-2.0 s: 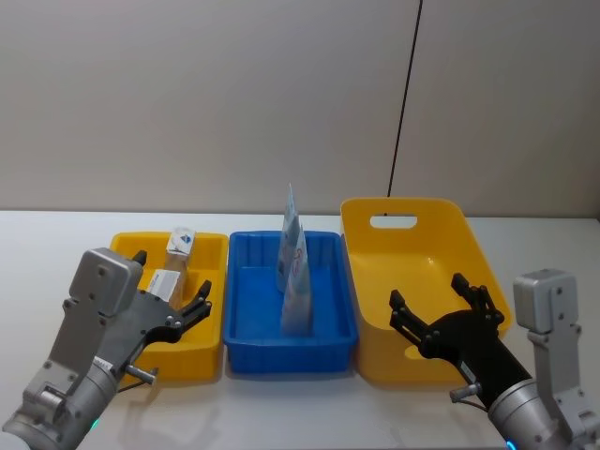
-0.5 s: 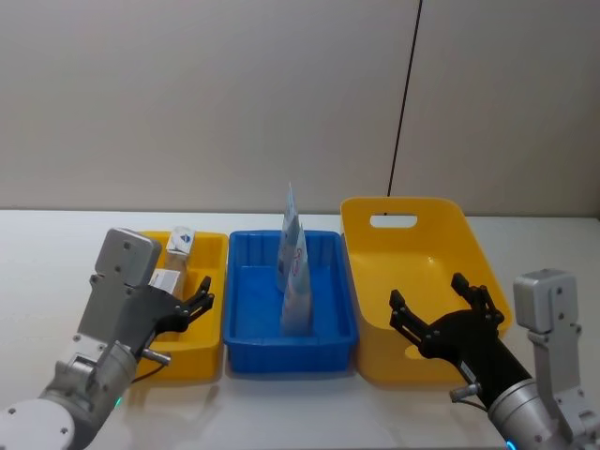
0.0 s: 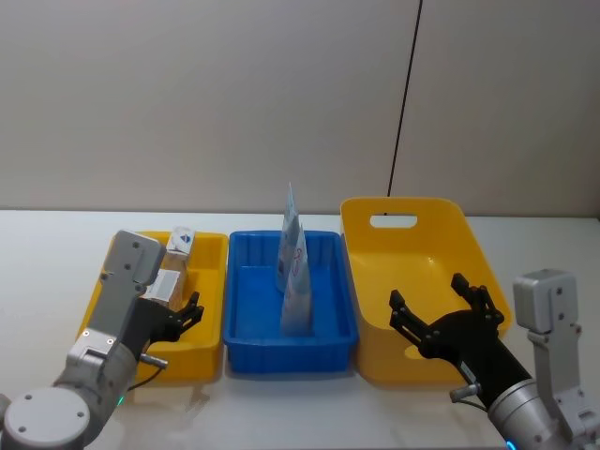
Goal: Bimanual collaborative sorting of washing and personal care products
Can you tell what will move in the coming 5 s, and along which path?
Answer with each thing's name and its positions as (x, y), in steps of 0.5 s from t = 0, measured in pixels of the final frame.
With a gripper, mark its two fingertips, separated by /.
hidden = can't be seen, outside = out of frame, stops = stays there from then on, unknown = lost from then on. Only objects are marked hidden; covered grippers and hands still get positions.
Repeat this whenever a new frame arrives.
white box with red pattern: (165, 305) (165, 305) (165, 305) (165, 305) (165, 305) (162, 305) (156, 303) (155, 290) (160, 266) (174, 248) (192, 248)
robot's left gripper: (133, 277)/(192, 298) (128, 283)/(185, 304) (126, 286)/(182, 304) (126, 288)/(180, 304) (126, 290)/(179, 305) (130, 290)/(178, 302) (140, 292)/(165, 298) (141, 278)/(163, 284) (147, 245)/(169, 255) (164, 224)/(184, 239) (185, 222)/(202, 241)

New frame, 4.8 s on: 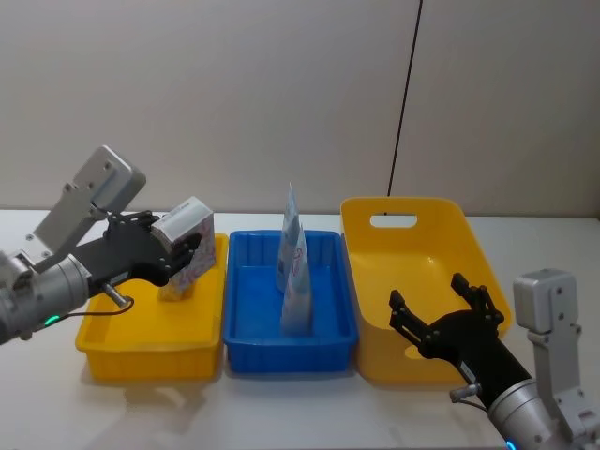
white box with red pattern: (185, 244) (203, 254) (226, 292) (242, 328) (246, 354) (245, 363) stops
robot's left gripper: (177, 220)/(195, 238) (197, 229)/(212, 251) (222, 258)/(232, 285) (244, 304)/(249, 335) (245, 326)/(250, 358) (244, 332)/(249, 364) stops
robot's right gripper: (393, 294)/(453, 275) (393, 294)/(453, 275) (393, 294)/(453, 275) (393, 294)/(453, 275) (393, 294)/(453, 275) (382, 291)/(440, 269) (364, 295)/(416, 262) (351, 315)/(391, 270) (344, 347)/(369, 289) (336, 383)/(344, 315) (313, 395)/(316, 326)

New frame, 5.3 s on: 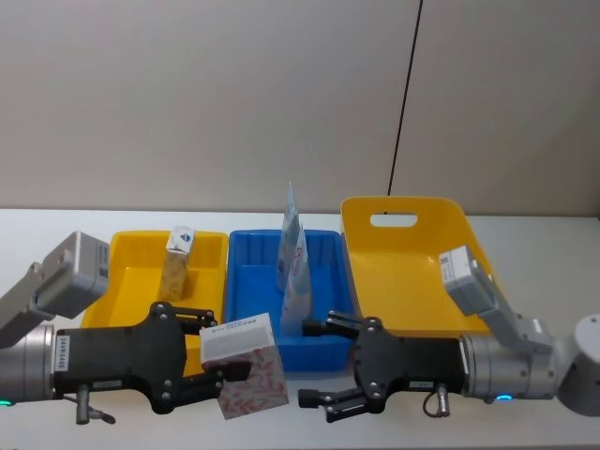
white box with red pattern: (245, 366) (245, 366) (245, 366) (245, 366) (242, 366) (243, 366) (263, 359) (298, 344) (346, 314) (383, 289) (413, 269)
robot's left gripper: (243, 335)/(248, 367) (243, 335)/(248, 367) (243, 335)/(248, 367) (243, 335)/(248, 367) (243, 335)/(248, 367) (243, 323)/(251, 381) (240, 314)/(251, 391) stops
robot's right gripper: (298, 395)/(303, 327) (269, 402)/(275, 333) (245, 410)/(252, 339) (227, 409)/(236, 343) (222, 394)/(227, 360) (224, 392)/(227, 365) (236, 391)/(239, 363) (277, 370)/(282, 344) (328, 333)/(336, 311) (365, 304)/(378, 287) (395, 283)/(410, 269)

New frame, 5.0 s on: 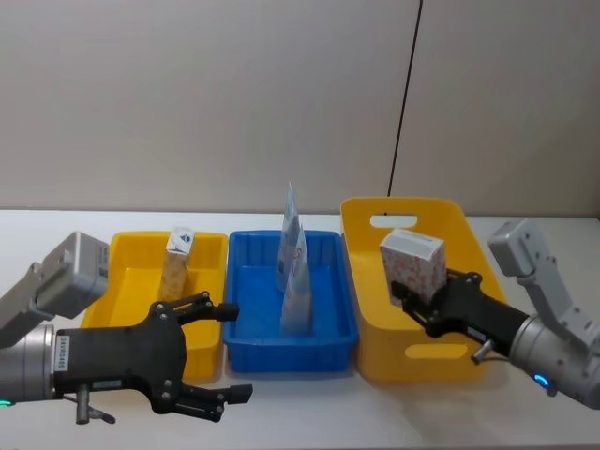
white box with red pattern: (413, 269) (433, 244) (427, 223) (406, 275) (432, 292) (427, 293) stops
robot's right gripper: (395, 283)/(410, 269) (418, 255)/(435, 245) (415, 230)/(432, 222) (392, 225)/(419, 212) (384, 215)/(431, 195) (389, 209)/(439, 190) (389, 231)/(443, 214) (379, 264)/(435, 251) (346, 288)/(402, 275) (309, 296)/(366, 281) (289, 294)/(345, 279)

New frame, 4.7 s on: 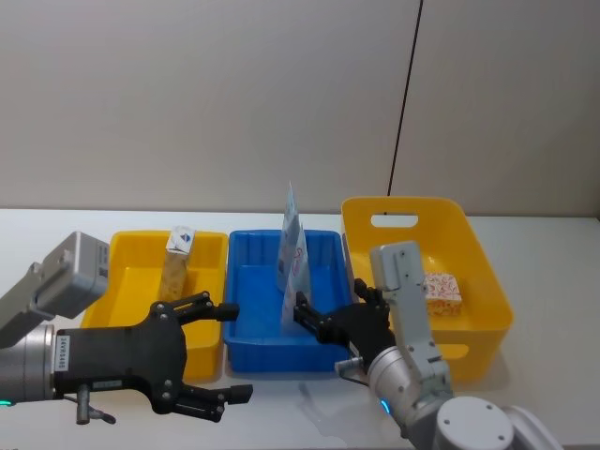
robot's right gripper: (299, 295)/(355, 281) (286, 293)/(342, 279) (315, 288)/(371, 277) (318, 279)/(373, 268) (308, 275)/(362, 263) (304, 273)/(358, 260) (285, 271)/(338, 256) (279, 264)/(331, 249) (278, 263)/(317, 251) (287, 259)/(300, 255) (296, 253)/(298, 252)

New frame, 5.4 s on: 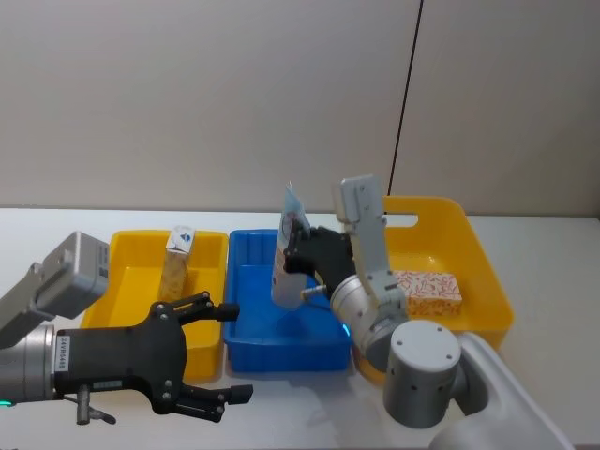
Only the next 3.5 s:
light blue refill pouch: (291, 251) (308, 202) (367, 184) (398, 215) (410, 244) (395, 276) (390, 284) (389, 286)
robot's right gripper: (295, 220)/(297, 220) (322, 168)/(324, 168) (379, 155)/(381, 155) (415, 185)/(417, 185) (420, 213)/(423, 213) (407, 231)/(415, 230) (393, 224)/(429, 220) (367, 197)/(423, 190)

